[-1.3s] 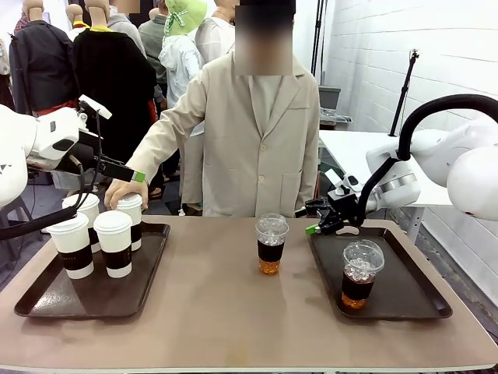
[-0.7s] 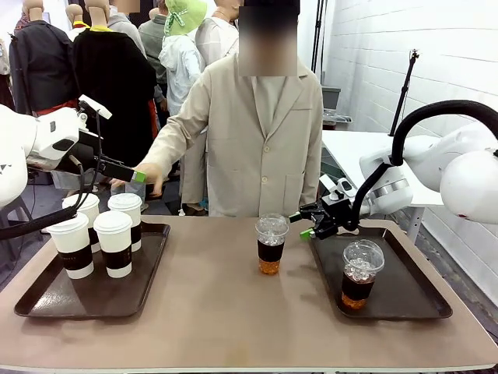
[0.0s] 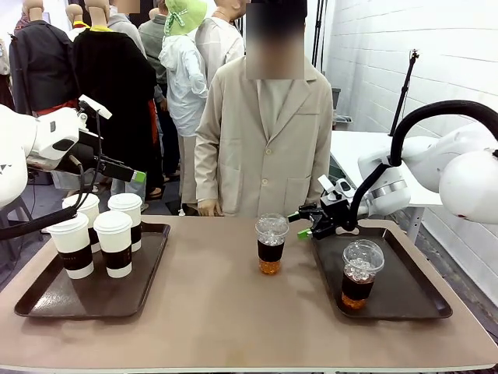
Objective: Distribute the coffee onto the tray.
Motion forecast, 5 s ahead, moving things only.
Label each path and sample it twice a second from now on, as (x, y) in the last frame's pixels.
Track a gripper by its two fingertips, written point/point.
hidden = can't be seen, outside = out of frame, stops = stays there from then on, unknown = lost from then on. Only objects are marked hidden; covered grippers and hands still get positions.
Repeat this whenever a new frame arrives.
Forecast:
clear iced coffee cup with black sleeve: (271, 243) (271, 243) (271, 243) (271, 243) (271, 243) (271, 243) (271, 243) (271, 243) (270, 243) (272, 241) (287, 224)
robot's right gripper: (289, 221)/(298, 235) (279, 225)/(286, 240) (279, 228)/(287, 243) (279, 232)/(290, 247) (275, 232)/(286, 247) (271, 234)/(283, 249) (267, 236)/(281, 251) (264, 238)/(279, 251) (264, 242)/(275, 251) (266, 241)/(276, 250) (281, 221)/(289, 230)

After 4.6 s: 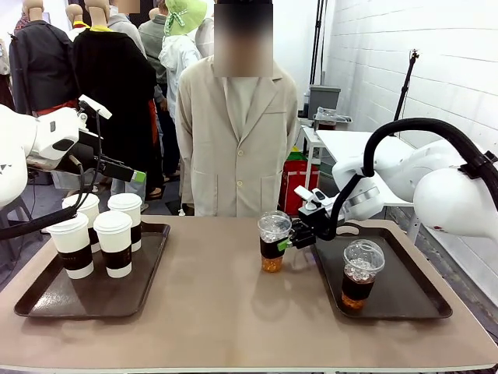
clear iced coffee cup with black sleeve: (273, 241) (290, 220) (314, 221) (328, 225) (333, 228) (336, 232) (339, 236) stops
robot's right gripper: (268, 240)/(277, 248) (285, 219)/(294, 228) (309, 220)/(317, 230) (324, 223)/(330, 232) (334, 231)/(340, 239) (334, 233)/(340, 241) (335, 235)/(340, 244) (338, 234)/(344, 243) (338, 235)/(346, 246) (349, 238)/(358, 250) (363, 240)/(371, 252)

